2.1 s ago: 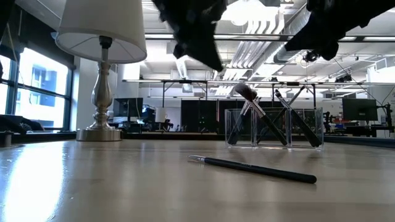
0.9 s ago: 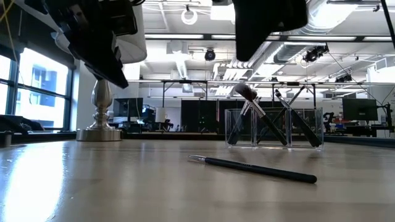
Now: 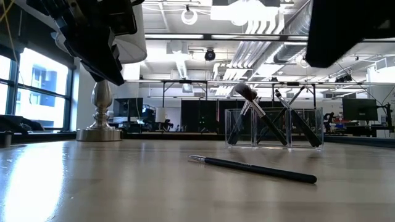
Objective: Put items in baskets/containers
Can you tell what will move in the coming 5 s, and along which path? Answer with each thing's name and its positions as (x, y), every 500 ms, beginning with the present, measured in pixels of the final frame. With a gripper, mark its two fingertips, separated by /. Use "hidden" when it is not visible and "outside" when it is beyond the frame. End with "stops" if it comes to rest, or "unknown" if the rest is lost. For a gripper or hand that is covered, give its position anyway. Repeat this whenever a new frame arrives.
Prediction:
thin black makeup brush: (252, 168) (252, 168) (252, 168) (247, 168) (229, 169) (229, 169) (228, 169) (222, 168) (219, 168) (217, 168) (218, 165)
robot's left gripper: (121, 82)/(121, 82) (119, 86)/(119, 86) (118, 85)/(118, 85) (120, 83)/(120, 83) (138, 81)/(137, 81) (141, 135)/(129, 133) (137, 159)/(121, 161) (158, 147)/(144, 149) (149, 169)/(134, 173) (132, 180)/(130, 181) (129, 192)/(129, 192)
robot's right gripper: (318, 65)/(318, 65) (285, 100)/(285, 101) (237, 102)/(248, 108) (261, 174)/(271, 166) (270, 183)/(270, 182) (261, 183)/(262, 182) (256, 182)/(256, 182) (251, 182)/(251, 181) (247, 181)/(247, 181) (243, 181)/(245, 180) (224, 101)/(232, 105)

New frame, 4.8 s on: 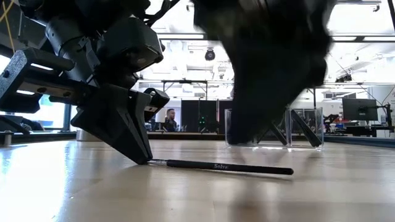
thin black makeup brush: (217, 166) (221, 163) (229, 160) (237, 158) (241, 158) (242, 158) (286, 158) (292, 100) hidden hidden hidden
robot's left gripper: (130, 182)/(130, 182) (134, 190)/(134, 190) (152, 181)/(152, 181) (170, 170)/(170, 170) (170, 170)/(170, 170) (173, 166)/(165, 168) (178, 99)/(172, 98) (184, 77)/(182, 71) (214, 13)/outside outside outside
robot's right gripper: (235, 140)/(239, 141) (225, 96)/(237, 102) (280, 121)/(280, 123) (278, 153)/(274, 148) (300, 178)/(300, 178) (297, 179)/(297, 179) (328, 163)/(328, 163) (291, 119)/(292, 119) (254, 9)/(254, 9) (230, 2)/(230, 2) (218, 5)/(218, 6)

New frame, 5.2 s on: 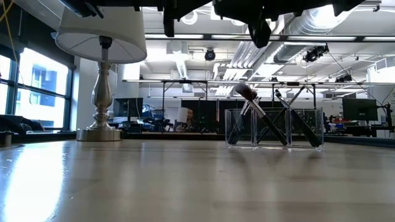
robot's left gripper: outside outside outside (226, 2)/outside outside outside outside (225, 12)/(225, 11) (226, 7)/(226, 6) stops
robot's right gripper: (216, 7)/(216, 8) (216, 8)/(216, 9) (216, 10)/(216, 11) (216, 11)/(216, 12) (216, 12)/(216, 13) (216, 12)/(216, 14) (216, 11)/(216, 16) (234, 11)/(233, 26) outside/(219, 7) outside/(211, 10) outside/(211, 9)

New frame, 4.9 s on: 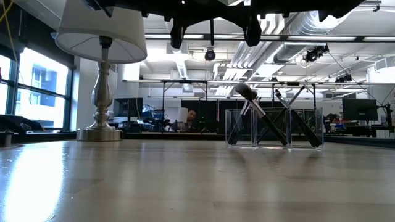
thin black makeup brush: (211, 13) (211, 12) (212, 9) (212, 7) (225, 10) (227, 11) (226, 14) (225, 21) (229, 40) (248, 58) (270, 84)
robot's left gripper: (227, 10)/(227, 9) (227, 9)/(227, 8) (228, 4)/(228, 3) (228, 3)/(228, 2) (242, 4)/(243, 3) (243, 10)/(243, 9) (242, 12)/(243, 10) (239, 20)/(244, 7) (224, 46)/(229, 33) (217, 55)/(219, 43) (216, 55)/(218, 43)
robot's right gripper: outside/(211, 9) outside/(210, 7) outside/(211, 6) outside/(211, 5) outside/(211, 5) outside/(211, 6) (211, 0)/(211, 2) (211, 2)/(211, 3) (212, 23)/(212, 23) (236, 44)/(236, 44) (251, 67)/(251, 67)

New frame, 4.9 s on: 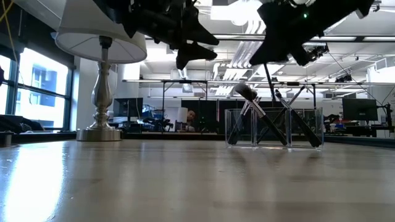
thin black makeup brush: (269, 78) (273, 109) (270, 115) (270, 116) (270, 116) (271, 116) (276, 119) stops
robot's left gripper: (216, 55)/(218, 43) (215, 57)/(217, 45) (215, 59)/(217, 47) (217, 56)/(218, 52) (222, 48)/(222, 48) (217, 40)/(217, 40) (177, 35)/(177, 35) (134, 42)/(134, 42) (108, 41)/(108, 41) (98, 43)/(98, 43) (102, 52)/(102, 52)
robot's right gripper: (250, 61)/(251, 61) (254, 90)/(254, 90) (250, 85)/(254, 89) (265, 33)/(265, 37) (307, 45)/(307, 45) (314, 58)/(314, 58) (318, 45)/(318, 45) (309, 50)/(309, 51) stops

